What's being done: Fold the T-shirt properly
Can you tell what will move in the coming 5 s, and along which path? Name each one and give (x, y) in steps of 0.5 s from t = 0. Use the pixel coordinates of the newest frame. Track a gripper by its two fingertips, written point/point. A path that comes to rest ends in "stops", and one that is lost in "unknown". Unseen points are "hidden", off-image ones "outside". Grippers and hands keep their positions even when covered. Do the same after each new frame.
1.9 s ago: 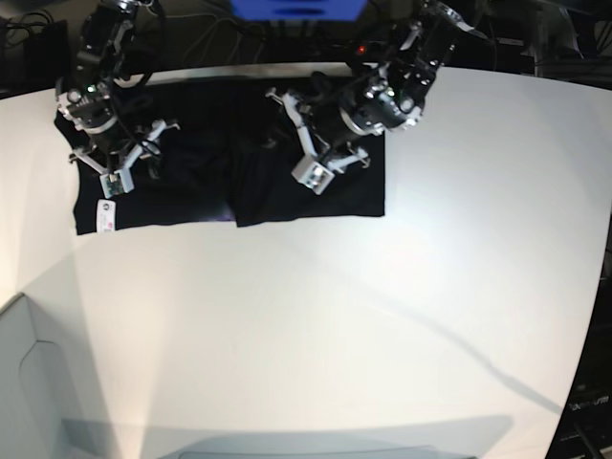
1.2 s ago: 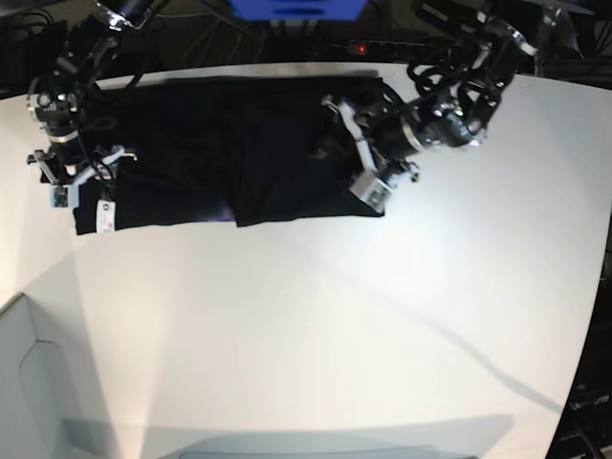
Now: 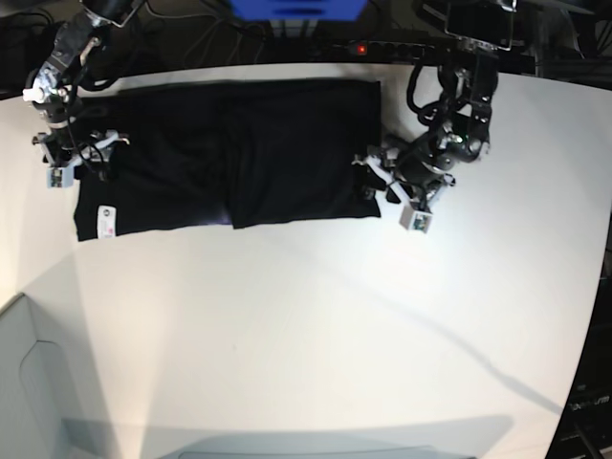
black T-shirt with sun print: (228, 156) (225, 159) (237, 165) (284, 166) (302, 163) (308, 161) (313, 161) (315, 160) stops
robot's left gripper: (388, 199)/(362, 193) (389, 216)/(363, 210) (420, 184)/(393, 181) (395, 192)/(369, 187) (397, 190)/(371, 185) (481, 179)/(455, 181) (534, 166)/(509, 173) (539, 165)/(514, 172) (539, 162)/(515, 169) (564, 152)/(540, 161) (544, 125)/(521, 135)
robot's right gripper: (116, 172)/(90, 171) (106, 180)/(102, 180) (127, 215)/(122, 215) (290, 206)/(285, 210) (343, 164)/(339, 167) (368, 153)/(364, 159) (362, 172)/(339, 200) (317, 151)/(294, 175) (350, 77)/(341, 109) (346, 125)/(332, 158) (380, 117)/(366, 145)

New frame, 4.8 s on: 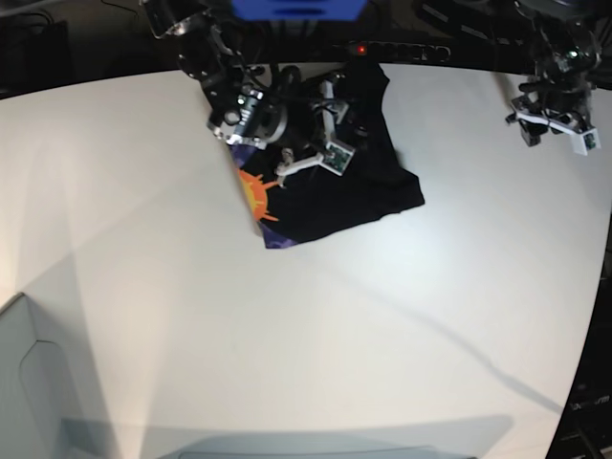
black T-shirt with sun print: (318, 158) (318, 158) (318, 158) (318, 158) (318, 158) (318, 158) (318, 158) (319, 158) (319, 159) (299, 173) (261, 186)
robot's left gripper: (554, 134)/(531, 144) (531, 126)/(509, 137) (518, 130)/(493, 145) (484, 138)/(457, 151) (449, 139)/(421, 148) (406, 153)/(377, 158) (405, 147)/(377, 153) (401, 147)/(375, 154) (388, 158)/(383, 160) (356, 184)/(351, 183) (288, 241)/(285, 237)
robot's right gripper: (364, 129)/(350, 157) (375, 136)/(359, 166) (335, 187)/(313, 215) (297, 223)/(271, 247) (279, 231)/(253, 253) (279, 231)/(252, 253) (276, 224)/(250, 246) (273, 219)/(247, 240) (274, 219)/(247, 240) (226, 228)/(198, 244) (138, 224)/(110, 230)

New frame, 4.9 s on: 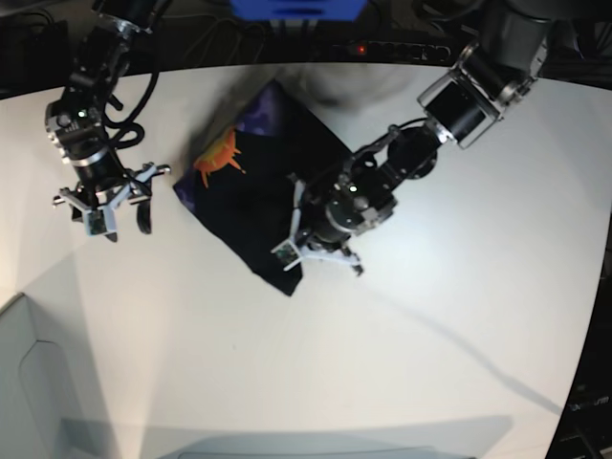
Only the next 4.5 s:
black T-shirt with sun print: (270, 186) (229, 186) (221, 182) (221, 184) (223, 185) stops
robot's left gripper: (306, 232)/(302, 228) (228, 237)/(228, 232) (211, 251)/(213, 240) (232, 304)/(228, 278) (407, 274)/(389, 255) (499, 221)/(475, 211) (532, 156)/(514, 153) (570, 66)/(570, 66) outside outside
robot's right gripper: (152, 231)/(123, 239) (110, 203)/(82, 205) (110, 200)/(82, 201) (112, 200)/(84, 201) (143, 194)/(114, 196) (162, 166)/(135, 169) (147, 168)/(120, 171) (84, 81)/(82, 81) (106, 28)/(104, 28) (172, 13)/(170, 13)

